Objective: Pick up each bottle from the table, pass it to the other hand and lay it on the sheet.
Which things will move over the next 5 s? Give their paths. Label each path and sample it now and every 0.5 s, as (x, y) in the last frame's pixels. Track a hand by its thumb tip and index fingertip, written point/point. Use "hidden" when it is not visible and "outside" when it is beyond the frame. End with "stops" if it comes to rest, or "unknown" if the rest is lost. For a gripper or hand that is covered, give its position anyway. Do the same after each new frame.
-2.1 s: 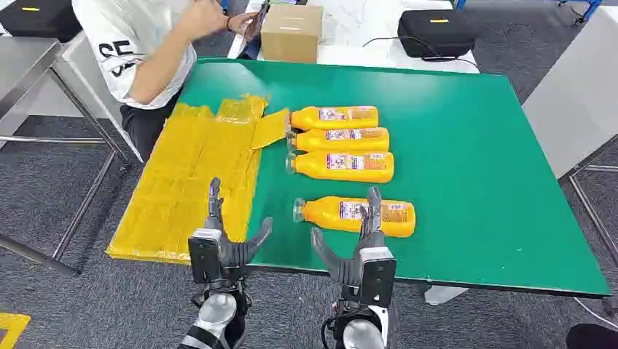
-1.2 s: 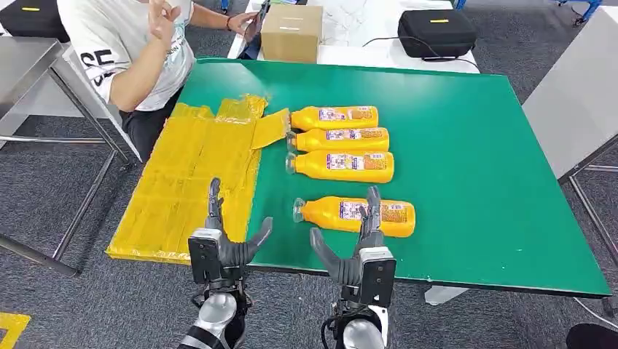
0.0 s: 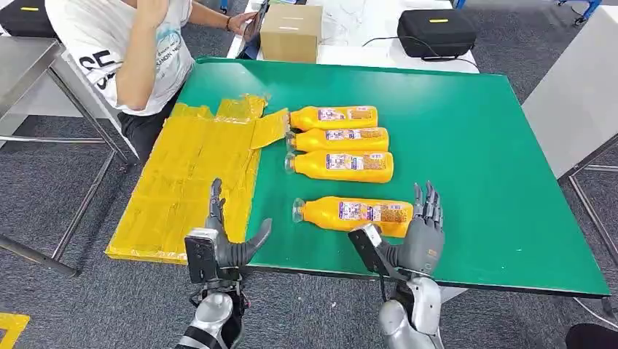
orange detergent bottle: (355, 215) (354, 213) (354, 211) (351, 208) (350, 204) (322, 206) (319, 180) (286, 184) (253, 188) (244, 179) (234, 171)
left robot hand: (268, 220)/(217, 179) (273, 222)/(224, 178) (277, 223)/(230, 178) (282, 223)/(237, 176) (285, 222)/(241, 175) (279, 220)/(233, 175) (276, 214)/(230, 173) (282, 210)/(239, 175) (289, 205)/(247, 178) (275, 197)/(233, 170) (260, 188)/(218, 161)
right robot hand: (372, 237)/(417, 183) (370, 236)/(409, 184) (367, 235)/(401, 186) (368, 228)/(391, 189) (372, 224)/(388, 191) (348, 236)/(365, 201) (337, 226)/(363, 186) (306, 231)/(329, 189) (274, 237)/(295, 193) (278, 233)/(306, 188) (283, 229)/(317, 182)
human hand on the left: outside outside (192, 31)/(199, 35) (190, 34)/(197, 38) (187, 40)/(194, 43) (184, 37)/(191, 40) (184, 37)/(191, 40) (187, 45)/(195, 49) (190, 54)/(199, 58) stops

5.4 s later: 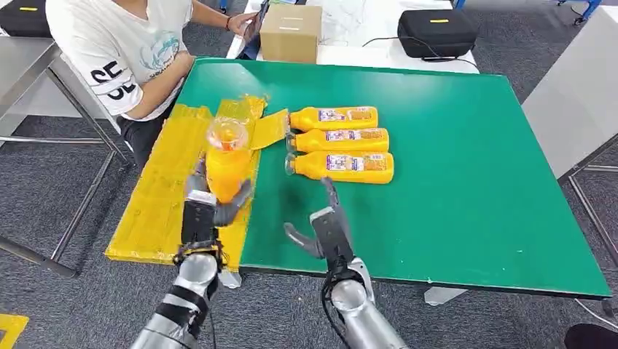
orange detergent bottle: (227, 164) (217, 176) (208, 188) (198, 200) (198, 201) (199, 202) (199, 190) (201, 157) (202, 125) (203, 111) (203, 110)
orange detergent bottle: (342, 166) (344, 183) (346, 201) (348, 218) (345, 218) (343, 218) (342, 216) (343, 212) (344, 207) (345, 193) (347, 171)
left robot hand: (249, 181)/(207, 154) (234, 190)/(211, 163) (219, 199)/(215, 171) (205, 208)/(219, 179) (211, 213)/(213, 172) (217, 218)/(207, 165) (224, 217)/(204, 157) (231, 206)/(206, 148) (238, 195)/(209, 139) (242, 189)/(212, 134) (244, 187)/(215, 133)
right robot hand: (286, 226)/(326, 178) (290, 218)/(330, 169) (294, 210)/(334, 159) (297, 202)/(338, 149) (301, 202)/(340, 149) (304, 201)/(342, 149) (311, 203)/(346, 153) (322, 209)/(352, 164) (333, 215)/(359, 175) (350, 212)/(369, 174) (370, 203)/(381, 165)
human hand on the left: (187, 53)/(194, 58) (233, 101)/(238, 109) (278, 149)/(282, 161) (323, 197)/(326, 212) (258, 146)/(264, 159) (193, 96)/(201, 107) (157, 70)/(164, 81) (162, 81)/(165, 96) (168, 93)/(166, 112) (179, 88)/(180, 106) (195, 72)/(201, 88)
human hand on the right: (250, 23)/(259, 14) (250, 24)/(259, 14) (251, 24)/(259, 15) (251, 25)/(260, 16) (251, 25)/(260, 16) (251, 25)/(260, 16) (250, 25)/(257, 15) (248, 26)/(252, 13) (245, 26)/(246, 10) outside outside

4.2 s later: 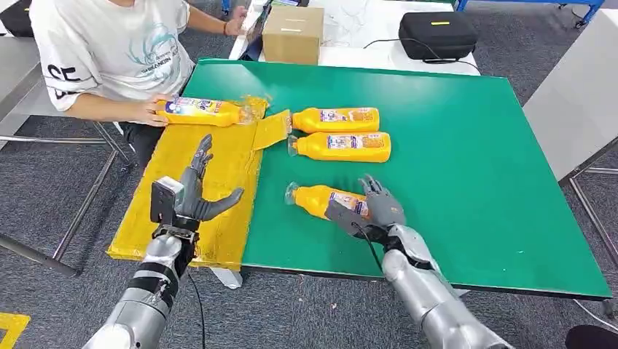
orange detergent bottle: (344, 205) (346, 184) (348, 163) (319, 160) (291, 160) (275, 162) (267, 170) (258, 179) (252, 182) (248, 180) (225, 168)
orange detergent bottle: (341, 147) (341, 147) (341, 147) (341, 147) (341, 147) (341, 147) (341, 147) (341, 147) (343, 149) (346, 152) (353, 197)
clear bottle of yellow drink: hidden hidden hidden hidden (208, 37) (205, 24) (191, 21) (170, 29) (176, 30) (199, 27) (213, 33)
left robot hand: (240, 191)/(210, 135) (243, 188)/(213, 134) (245, 186)/(216, 133) (248, 183)/(216, 134) (265, 188)/(236, 140) (280, 196)/(251, 150) (279, 200)/(254, 153) (275, 203)/(257, 151) (270, 202)/(251, 152) (263, 197)/(241, 155) (245, 190)/(215, 152)
right robot hand: (338, 218)/(362, 179) (358, 209)/(374, 171) (378, 200)/(386, 162) (341, 204)/(353, 165) (305, 210)/(323, 169) (289, 215)/(306, 173) (283, 221)/(299, 177) (274, 227)/(291, 182) (274, 227)/(294, 182) (280, 223)/(303, 177) (294, 209)/(333, 160)
human hand on the left: (170, 97)/(167, 118) (185, 81)/(188, 99) (201, 66)/(210, 80) (199, 55)/(207, 68) (203, 37)/(214, 50) (206, 26)/(218, 35) (194, 27)/(206, 34) (174, 33)/(187, 39) (215, 69)/(223, 79) (296, 125)/(296, 142) (324, 179)/(322, 200)
human hand on the right: (244, 26)/(243, 9) outside outside outside (212, 40)/(220, 46) (202, 18)/(212, 20) (182, 6)/(190, 10) (161, 12)/(163, 21) (167, 12)/(168, 20) (190, 8)/(195, 12) (207, 9)/(211, 14)

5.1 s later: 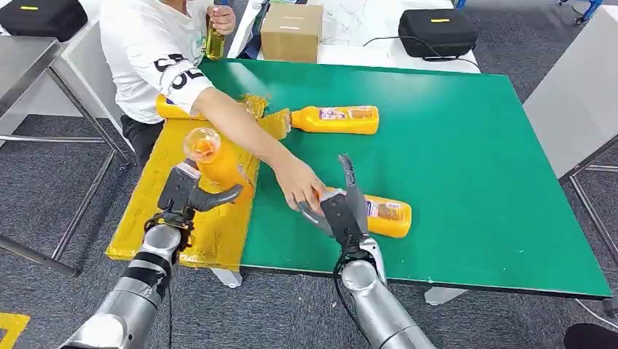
orange detergent bottle: (217, 164) (201, 160) (191, 177) (191, 188) (200, 187) stops
orange detergent bottle: (355, 212) (345, 221) (344, 221) (344, 221) (344, 221) (344, 221) (344, 221) (345, 218) (346, 210) (353, 201) (354, 192)
clear bottle of yellow drink: (215, 35) (217, 36) (192, 22) (175, 16) (171, 17) (173, 21) (175, 24) (166, 16) (151, 4) hidden hidden
left robot hand: (239, 188)/(208, 150) (213, 183)/(188, 144) (202, 192)/(197, 160) (198, 200)/(209, 174) (204, 202)/(227, 173) (211, 202)/(232, 167) (216, 203)/(217, 158) (222, 199)/(199, 147) (228, 192)/(201, 143) (231, 192)/(204, 143) (233, 191)/(206, 142)
right robot hand: (298, 204)/(342, 155) (317, 191)/(365, 144) (316, 190)/(362, 142) (312, 192)/(357, 141) (309, 193)/(352, 141) (308, 195)/(350, 146) (312, 209)/(349, 161) (324, 227)/(351, 180) (341, 225)/(361, 183) (362, 220)/(376, 186) (373, 224)/(380, 185)
human hand on the left: (323, 189)/(321, 211) (318, 204)/(315, 231) (217, 74)/(231, 85) (167, 21)/(188, 25) (161, 24)/(183, 26) (163, 29)/(186, 32) (166, 34)/(189, 37) (160, 26)/(180, 27) (150, 11)/(166, 10) outside outside
human hand on the right: (210, 10)/(213, 15) (211, 11)/(215, 16) (185, 6)/(188, 12) (168, 3)/(172, 8) (165, 3)/(170, 8) (169, 4)/(173, 11) (173, 5)/(177, 11) (178, 5)/(183, 11) (182, 7)/(188, 11) (181, 4)/(187, 7) (180, 3)/(185, 6)

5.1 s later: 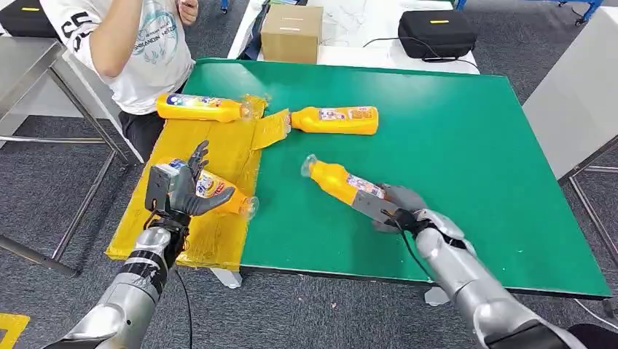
orange detergent bottle: (204, 185) (204, 185) (204, 185) (204, 183) (198, 146) (195, 127) stops
orange detergent bottle: (353, 190) (315, 176) (292, 167) (270, 160) (264, 171) (253, 183) (242, 187) (236, 185) (221, 181) (204, 178) (187, 174)
clear bottle of yellow drink: hidden hidden (164, 16) (171, 19) (179, 21) (179, 17) hidden hidden hidden hidden hidden
left robot hand: (233, 190)/(207, 142) (250, 190)/(224, 143) (266, 190)/(245, 144) (275, 198)/(251, 151) (270, 201)/(252, 154) (263, 204)/(255, 153) (255, 202)/(248, 153) (244, 195)/(235, 155) (229, 193)/(226, 157) (213, 192)/(218, 159) (196, 191)/(210, 162)
right robot hand: (375, 225)/(380, 185) (324, 222)/(343, 183) (298, 219)/(322, 178) (286, 213)/(302, 170) (282, 219)/(296, 176) (272, 225)/(285, 183) (269, 225)/(286, 179) (274, 221)/(299, 170) (282, 213)/(312, 161) (290, 205)/(325, 153) (298, 197)/(338, 144)
human hand on the left: outside (159, 0)/(174, 3) (163, 22)/(179, 24) (177, 127)/(176, 148) (168, 98)/(166, 117) (168, 41)/(180, 50) outside outside outside outside outside
human hand on the right: (180, 3)/(184, 6) (178, 1)/(176, 1) (163, 5)/(161, 10) (163, 3)/(165, 10) (169, 4)/(172, 10) (172, 4)/(175, 10) (175, 3)/(178, 7) (180, 1)/(183, 3) outside outside outside

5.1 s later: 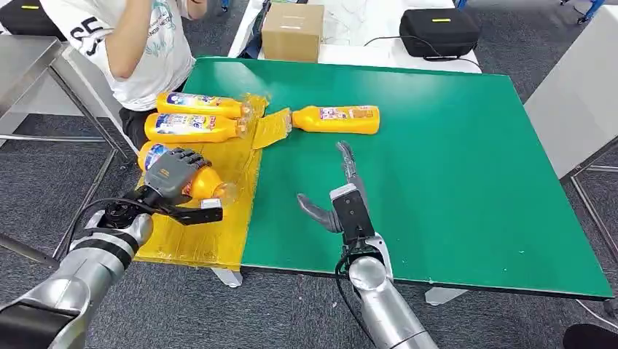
orange detergent bottle: (183, 174) (192, 178) (201, 182) (207, 185) (209, 184) (206, 177) (201, 166) (195, 155) (193, 150) stops
orange detergent bottle: (333, 119) (339, 150) (344, 182) (348, 205) (349, 217) (350, 217) (351, 209) (351, 201) (333, 191) (303, 179) (272, 166)
clear bottle of yellow drink: hidden hidden hidden (120, 82) (112, 80) (106, 76) (101, 69) (96, 62) (104, 42) (117, 17) hidden
left robot hand: (193, 191)/(209, 162) (200, 193)/(219, 166) (206, 196)/(229, 171) (212, 199)/(226, 168) (217, 202)/(201, 153) (220, 202)/(191, 146) (221, 199)/(190, 143) (222, 197)/(190, 141) (232, 196)/(200, 141) (247, 197)/(217, 146) (262, 206)/(236, 156)
right robot hand: (299, 196)/(341, 143) (296, 192)/(337, 143) (293, 189)/(333, 144) (295, 193)/(333, 149) (304, 208)/(339, 160) (320, 216)/(349, 170) (342, 219)/(362, 179) (363, 222)/(375, 187) (353, 224)/(365, 188) (322, 222)/(338, 181) (293, 213)/(308, 168)
human hand on the left: outside outside outside (126, 95)/(144, 104) (120, 95)/(139, 103) (115, 90)/(133, 98) (110, 83)/(128, 90) (105, 75)/(123, 82) (112, 52)/(128, 59) (123, 21)/(138, 29) (122, 8)/(135, 15)
human hand on the right: outside outside outside (324, 182)/(340, 183) (313, 183)/(340, 182) (282, 177)/(310, 177) (238, 167)/(261, 167) (194, 156)/(212, 158) (177, 97)/(185, 103) (177, 23)/(174, 33) (170, 19)/(167, 28)

